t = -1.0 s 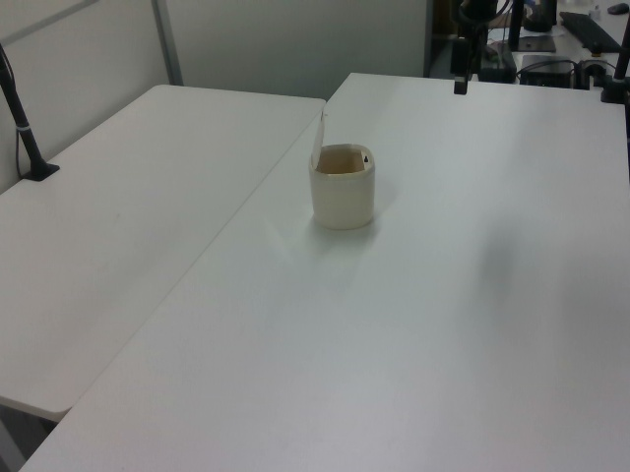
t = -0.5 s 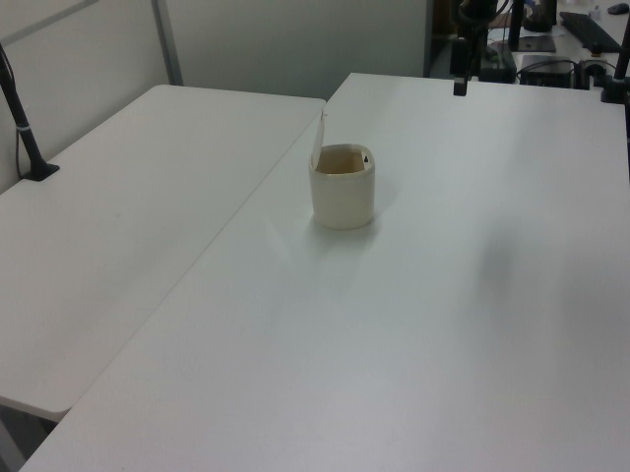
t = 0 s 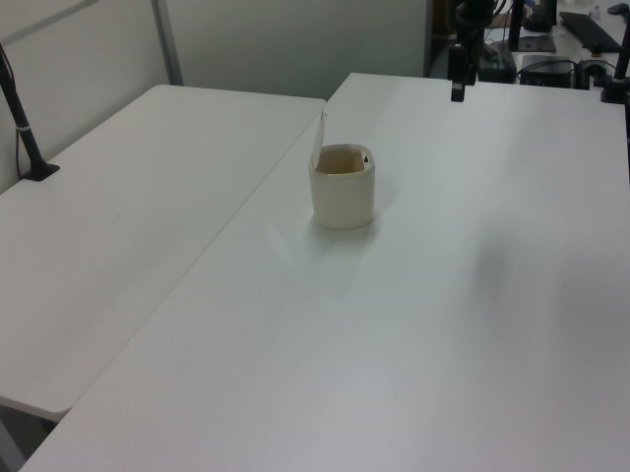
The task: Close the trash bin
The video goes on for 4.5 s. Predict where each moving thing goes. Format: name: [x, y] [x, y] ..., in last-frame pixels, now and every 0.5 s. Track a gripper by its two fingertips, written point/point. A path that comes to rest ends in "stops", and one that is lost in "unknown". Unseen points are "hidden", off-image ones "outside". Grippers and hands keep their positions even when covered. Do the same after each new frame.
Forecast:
white trash bin lid: [319, 139] [319, 139] [319, 139] [319, 139] [324, 140] [338, 153] [341, 158] stops
gripper: [470, 85]/[458, 101] [406, 93]/[405, 95] [328, 89]/[328, 89] [304, 102]/[303, 102] [317, 118]/[317, 118] [348, 142]/[348, 142] [358, 160]/[358, 161] [357, 159]/[357, 159] [405, 125]/[403, 128] [468, 76]/[462, 92]

